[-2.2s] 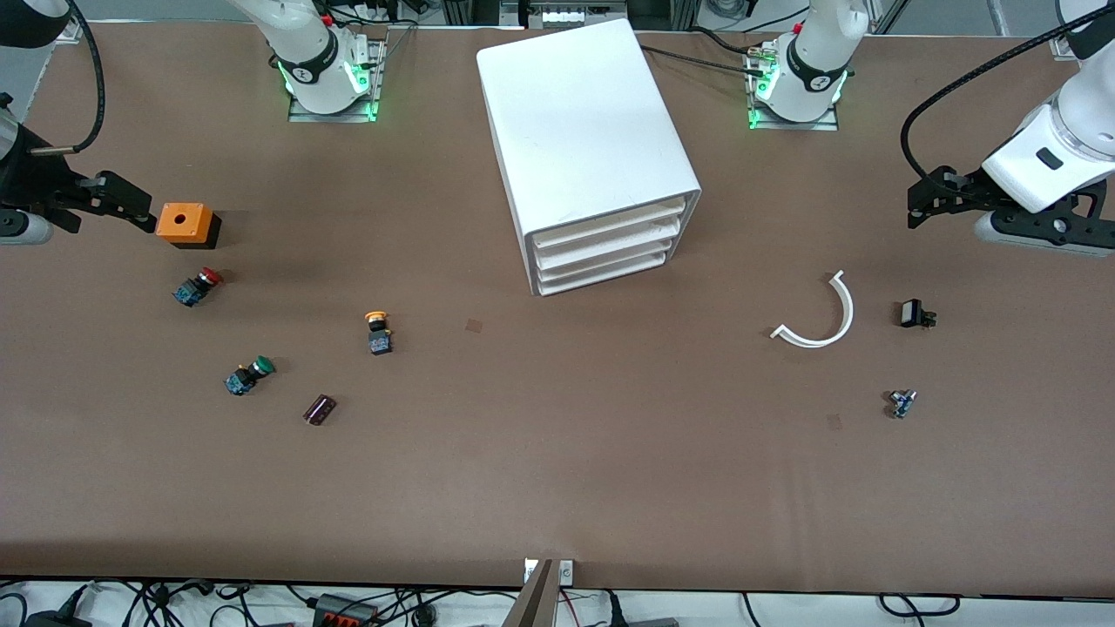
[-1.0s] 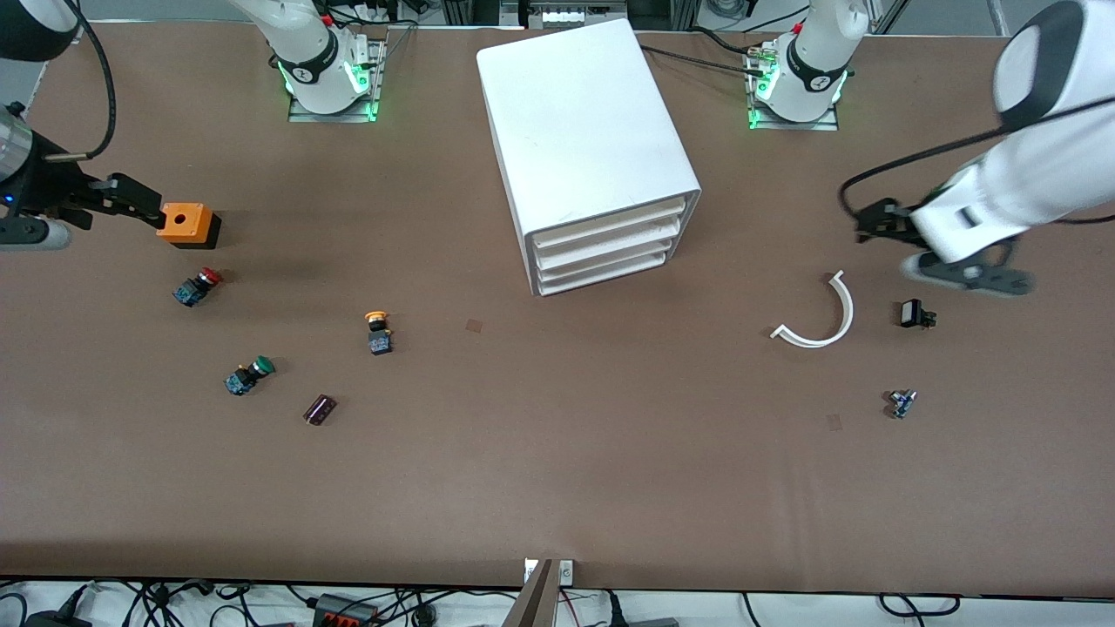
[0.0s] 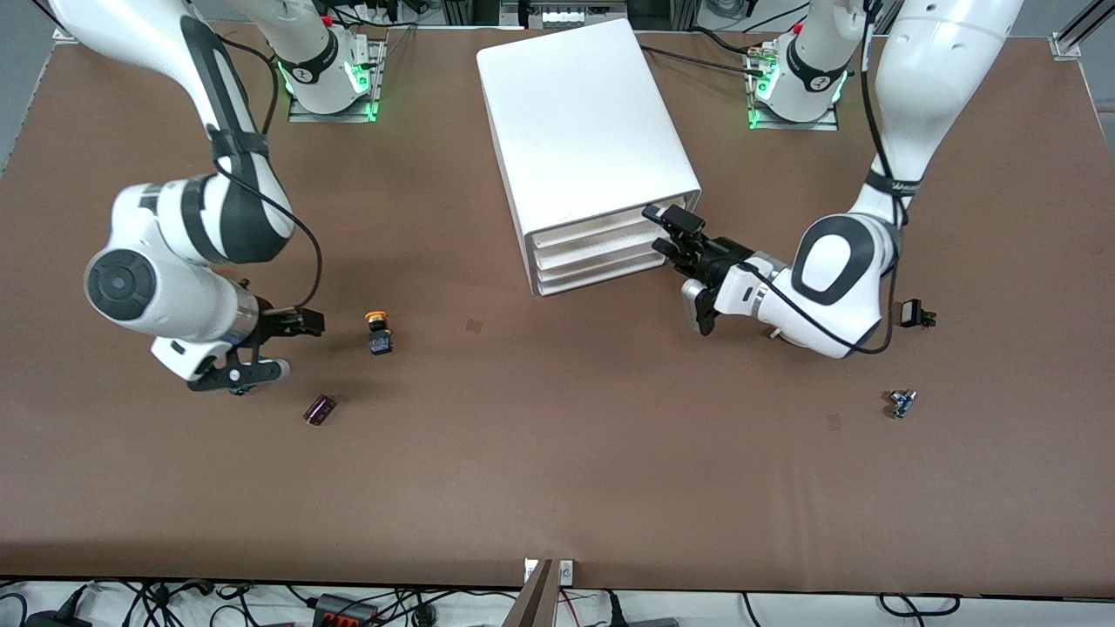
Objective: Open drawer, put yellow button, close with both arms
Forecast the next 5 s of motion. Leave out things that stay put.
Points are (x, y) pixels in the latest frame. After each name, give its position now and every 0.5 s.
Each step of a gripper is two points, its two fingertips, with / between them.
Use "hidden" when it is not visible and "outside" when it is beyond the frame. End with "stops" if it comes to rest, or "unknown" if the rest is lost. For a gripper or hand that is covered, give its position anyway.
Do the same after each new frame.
yellow push button: (378, 333) (378, 333) (378, 333) (378, 333) (373, 343) (366, 356) (379, 359) (465, 326) (550, 293) (604, 277) (614, 273)
white drawer: (587, 146) (587, 146) (589, 152) (601, 194) (606, 210) (608, 215) stops
robot's left gripper: (644, 211)/(653, 242) (633, 208)/(633, 222) (633, 212)/(633, 216) (641, 258)/(642, 261) (648, 283)/(649, 293) (668, 287)/(675, 310) (702, 293)/(734, 309) (771, 340)/(821, 344) (821, 363)/(877, 364) (845, 365)/(901, 363) (851, 364)/(907, 362)
robot's right gripper: (264, 340)/(316, 333) (314, 356)/(362, 346) (348, 349)/(392, 340) (350, 346)/(394, 337) (358, 340)/(390, 334) (364, 351)/(383, 346) (356, 390)/(379, 384) (438, 356)/(463, 347) (541, 302)/(567, 292) (593, 281)/(617, 274) (602, 279)/(626, 274)

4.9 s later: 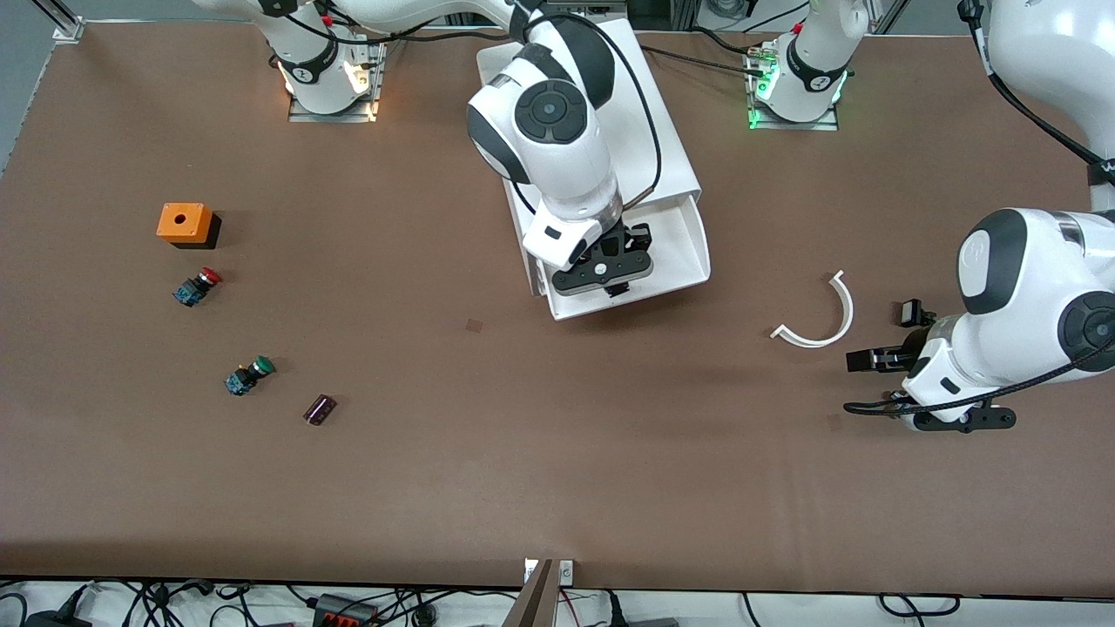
yellow push button: (613, 273) (618, 270) (618, 268) (617, 266) (617, 266) (614, 259) (608, 241) (603, 221) (601, 210) stops
white drawer: (610, 219) (610, 219) (610, 219) (610, 219) (610, 219) (607, 211) (600, 191) (594, 169) (589, 156) (587, 146) (587, 146)
robot's left gripper: (851, 364)/(907, 362) (851, 356)/(907, 354) (848, 355)/(905, 353) (791, 368)/(843, 363) (691, 359)/(741, 350) (639, 332)/(689, 322) (606, 287)/(655, 276) (600, 261)/(649, 251) (595, 248)/(644, 239) (596, 240)/(645, 232) (675, 310)/(728, 296)
robot's right gripper: (601, 280)/(625, 274) (603, 274)/(639, 265) (562, 282)/(621, 275) (400, 338)/(464, 333) (244, 349)/(311, 346) (116, 320)/(185, 326) (60, 284)/(131, 287) (82, 259)/(149, 261) (83, 236)/(149, 240) (95, 231)/(160, 235) (101, 261)/(167, 263)

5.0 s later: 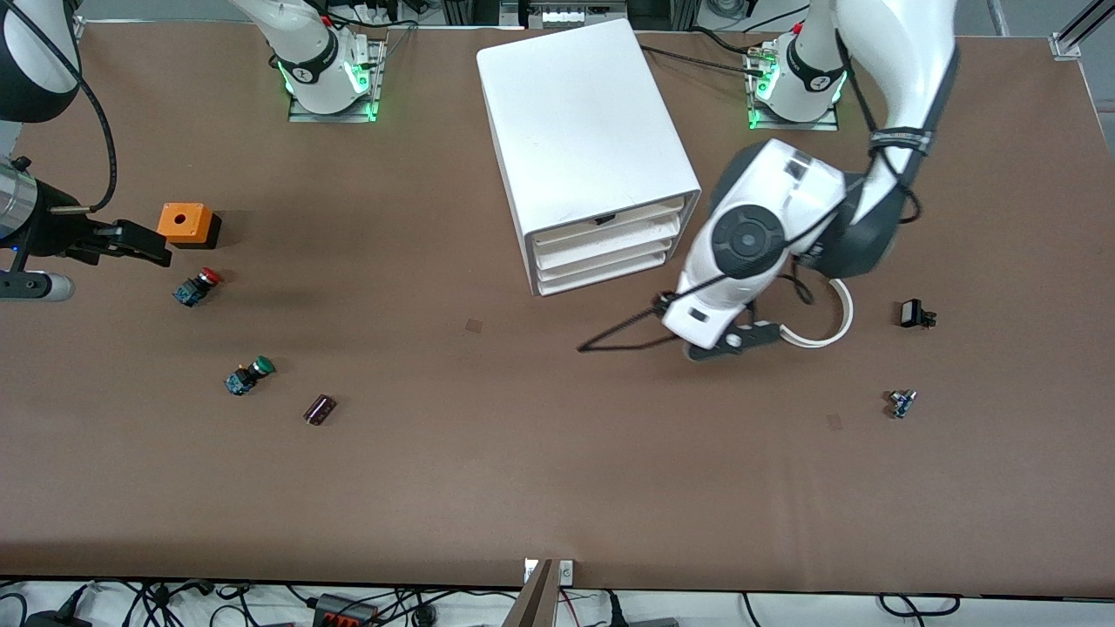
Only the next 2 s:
robot's left gripper: (670, 307)/(723, 294) (781, 349)/(841, 341) (841, 290)/(911, 295) (896, 259)/(965, 269) (893, 246)/(961, 256)
robot's right gripper: (102, 260)/(167, 262) (100, 279)/(165, 281) (89, 273)/(156, 275) (83, 248)/(150, 251) (84, 247)/(151, 250)

